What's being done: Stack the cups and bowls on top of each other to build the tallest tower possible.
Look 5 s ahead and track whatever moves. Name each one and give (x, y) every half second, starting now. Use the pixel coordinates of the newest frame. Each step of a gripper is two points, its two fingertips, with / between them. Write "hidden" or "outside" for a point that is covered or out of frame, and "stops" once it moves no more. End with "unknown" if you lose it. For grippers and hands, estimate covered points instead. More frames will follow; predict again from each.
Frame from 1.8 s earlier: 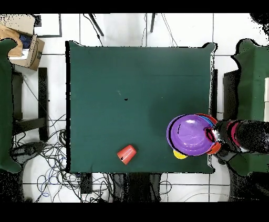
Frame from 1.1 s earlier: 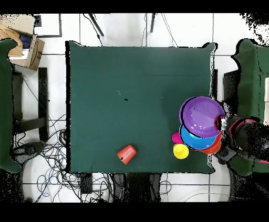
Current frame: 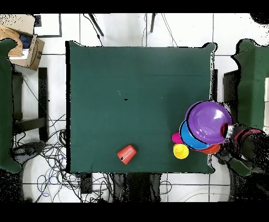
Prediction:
purple bowl: (210, 123) (205, 132) (199, 134) (199, 137) (211, 149) (214, 150) (217, 150) (218, 146) (216, 140) (215, 137) (208, 136)
gripper: (229, 123)/(229, 123) (222, 132)/(222, 132) (218, 134)/(218, 134) (217, 136)/(217, 136) (228, 151)/(228, 151) (234, 155)/(234, 155) (232, 153)/(232, 153) (235, 148)/(235, 148) (232, 140)/(232, 140) (232, 138)/(232, 138) (228, 138)/(237, 139)

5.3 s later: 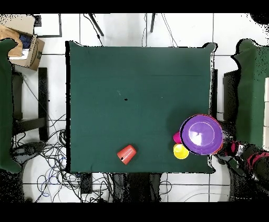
gripper: (230, 139)/(239, 141) (231, 139)/(240, 141) (236, 139)/(245, 141) (236, 135)/(247, 138) (227, 135)/(238, 137) (226, 135)/(237, 137) (223, 136)/(233, 138) (217, 132)/(227, 133) (200, 122)/(211, 124) (182, 122)/(192, 123) (172, 127)/(181, 128)

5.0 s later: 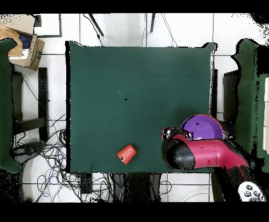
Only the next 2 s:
gripper: (172, 127)/(181, 128) (176, 129)/(185, 131) (177, 130)/(186, 132) (182, 129)/(191, 132) (191, 126)/(200, 130)

